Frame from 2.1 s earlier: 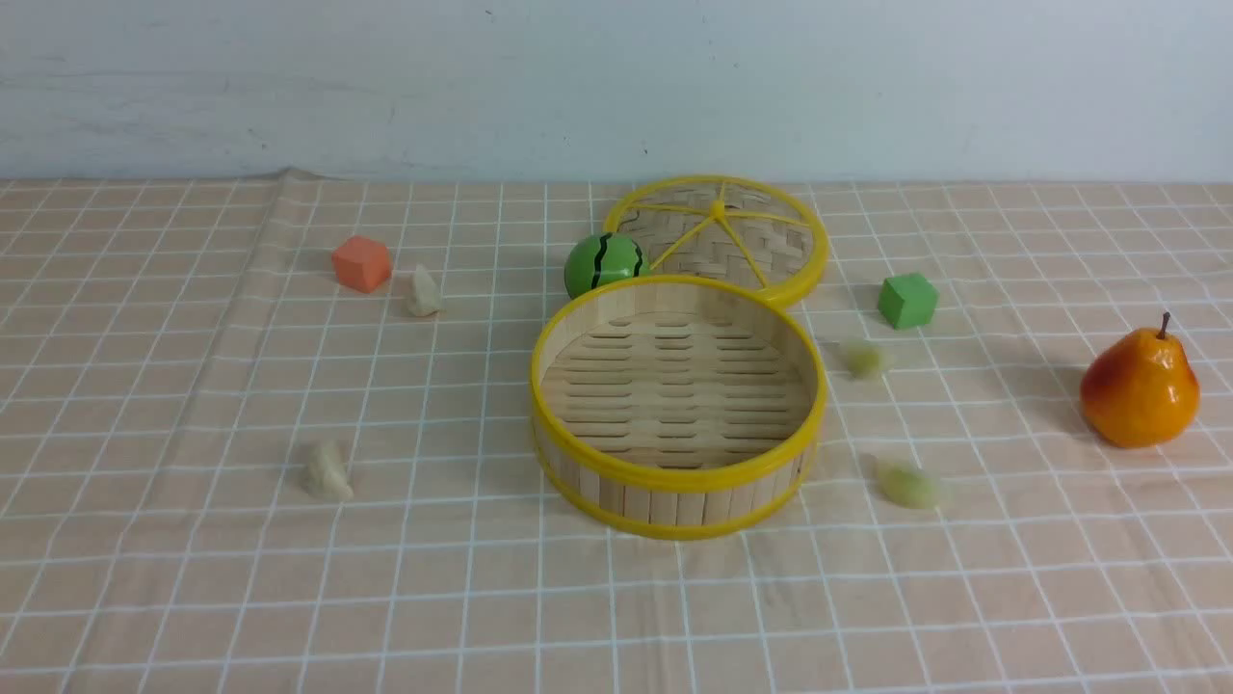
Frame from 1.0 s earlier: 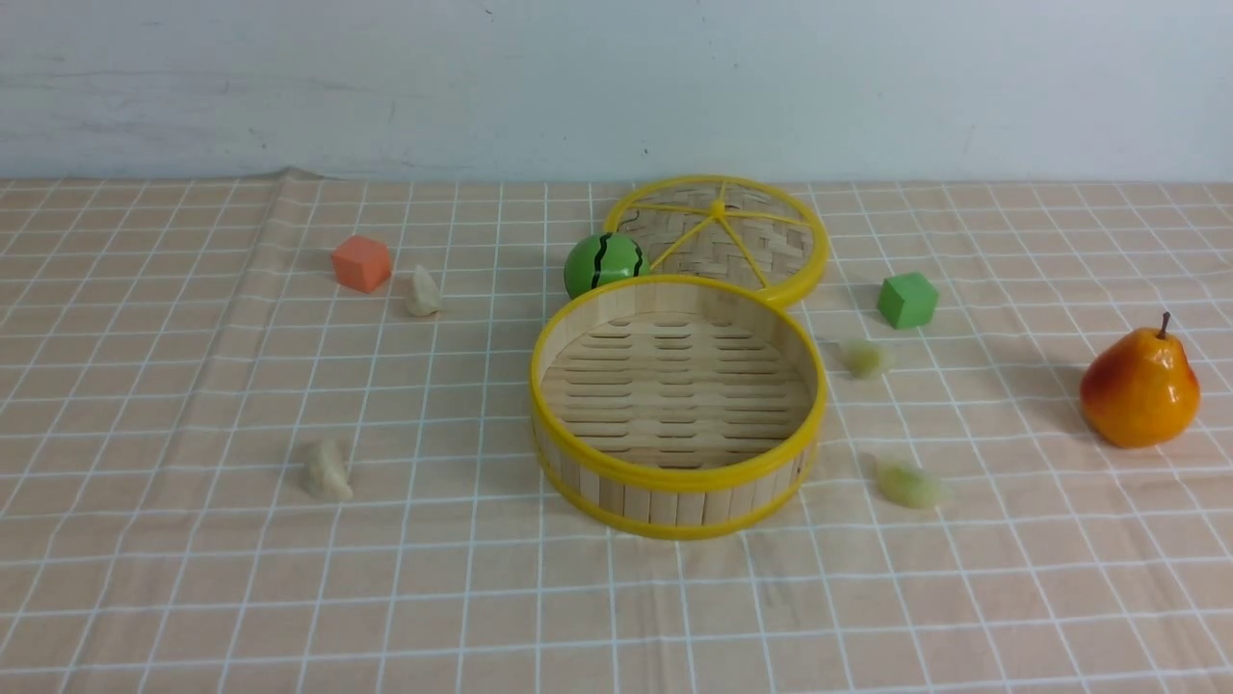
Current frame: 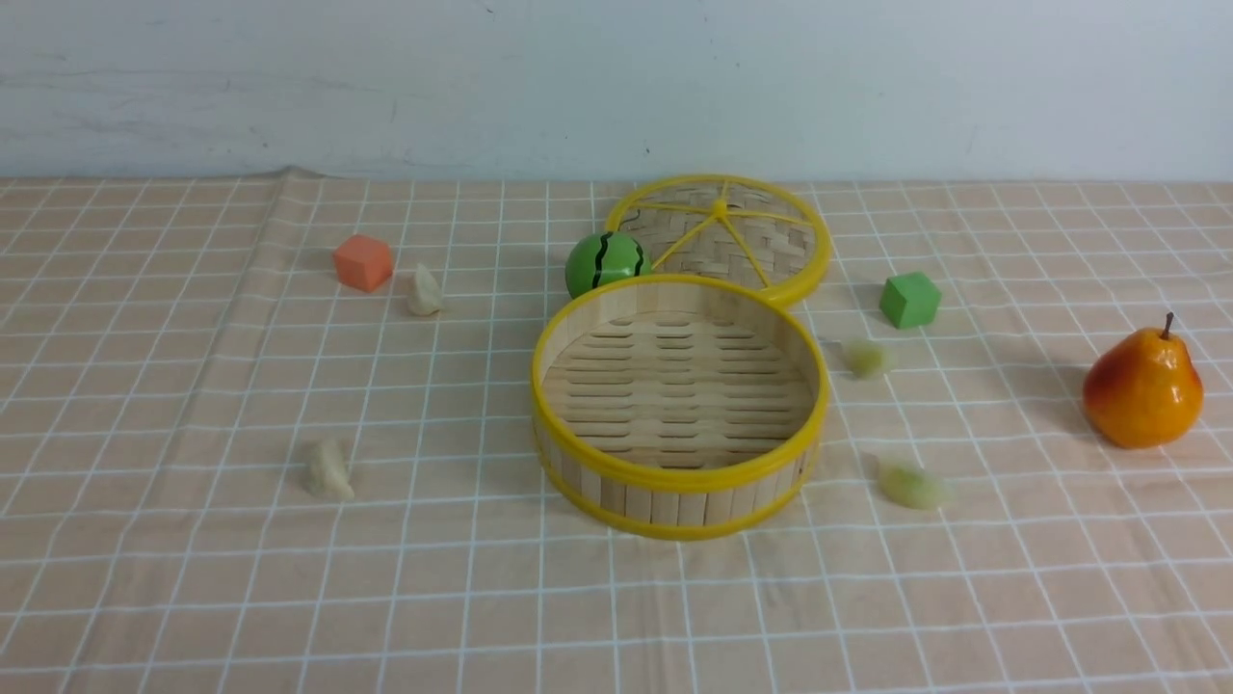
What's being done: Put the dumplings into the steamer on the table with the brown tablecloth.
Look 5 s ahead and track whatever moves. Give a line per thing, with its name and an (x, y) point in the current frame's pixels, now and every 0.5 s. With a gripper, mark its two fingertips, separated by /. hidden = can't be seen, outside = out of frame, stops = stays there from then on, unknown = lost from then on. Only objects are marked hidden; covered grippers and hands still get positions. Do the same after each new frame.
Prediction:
white dumpling: (422, 291) hidden hidden hidden hidden (414, 297) (485, 316) (555, 334) (626, 353) stops
white dumpling: (329, 468) (329, 468) (329, 468) (329, 468) (329, 468) (329, 468) (329, 468) (329, 468) (329, 468) (360, 453) (436, 414)
robot's left gripper: outside outside (339, 340)/(339, 340) (450, 239)/(450, 239) (402, 272)/(458, 268) (408, 291)/(436, 286) (591, 275)/(625, 279) (618, 345)/(669, 350) (365, 61)/(468, 84) (244, 435)/(334, 419) (306, 475)/(354, 464)
robot's right gripper: outside outside (1208, 450)/(1211, 449) (1126, 487)/(1129, 486) (1087, 509)/(1091, 508) (1082, 509)/(1087, 508) (1072, 509)/(1078, 508) (1067, 510)/(1073, 509) (1057, 514)/(1064, 513) (1044, 519)/(1053, 519) (1041, 519)/(1050, 519)

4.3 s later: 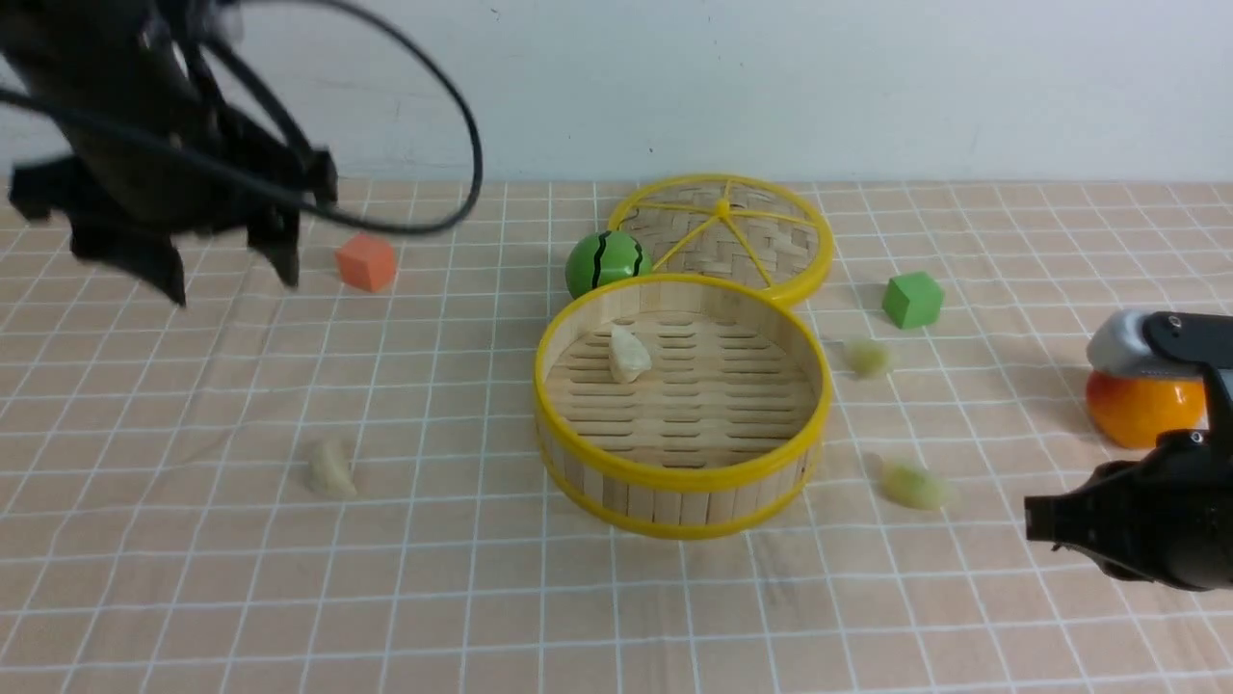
white dumpling: (329, 468) (406, 430) (482, 391) hidden (618, 428) stops
pale green dumpling: (865, 359) (865, 359) (865, 359) (865, 359) (865, 359) (865, 359) (865, 359) (865, 359) (864, 365) (863, 372) (771, 369)
robot's left gripper: (193, 261)/(297, 256) (291, 465)/(367, 444) (344, 452)/(379, 445) (613, 382)/(646, 387) (519, 318)/(592, 332) (287, 582)/(287, 582) (234, 680)/(234, 680) (212, 662)/(212, 662) stops
robot's right gripper: (1048, 519)/(1057, 519) (1042, 519)/(1050, 519) (1041, 519)/(1050, 519) (1040, 520)/(1051, 520) (1039, 558)/(1049, 556) (933, 447)/(956, 441) (850, 328)/(904, 314) (864, 358)/(885, 354) (879, 296)/(889, 294) (845, 365)/(871, 361) (728, 299)/(751, 291)

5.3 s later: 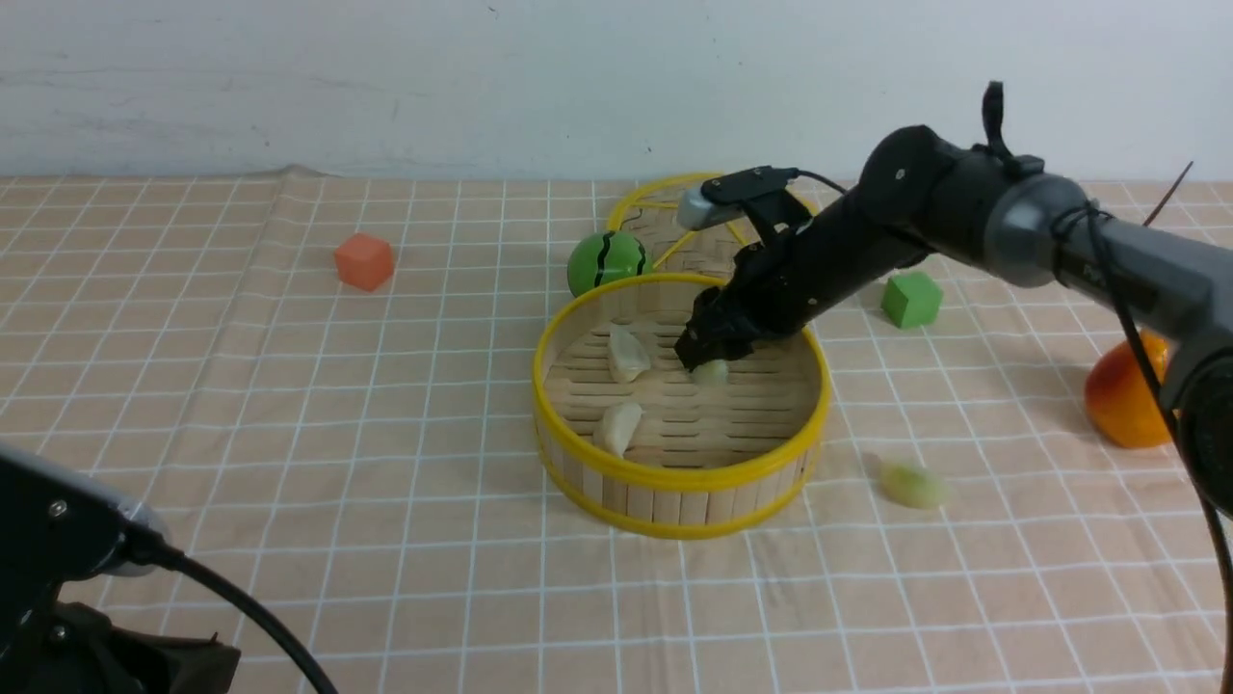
pale green dumpling: (709, 366) (695, 348) stops
pale green dumpling: (907, 484) (907, 484) (842, 465) (767, 443) (697, 422) stops
robot's left gripper: (216, 664)/(220, 666) (241, 686)/(244, 687) outside outside outside outside stops
robot's right gripper: (684, 353)/(720, 338) (839, 223)/(894, 200) (891, 496)/(932, 467) (826, 379)/(846, 367) (686, 443)/(715, 414) outside (1186, 323)/(1187, 323) outside outside outside outside

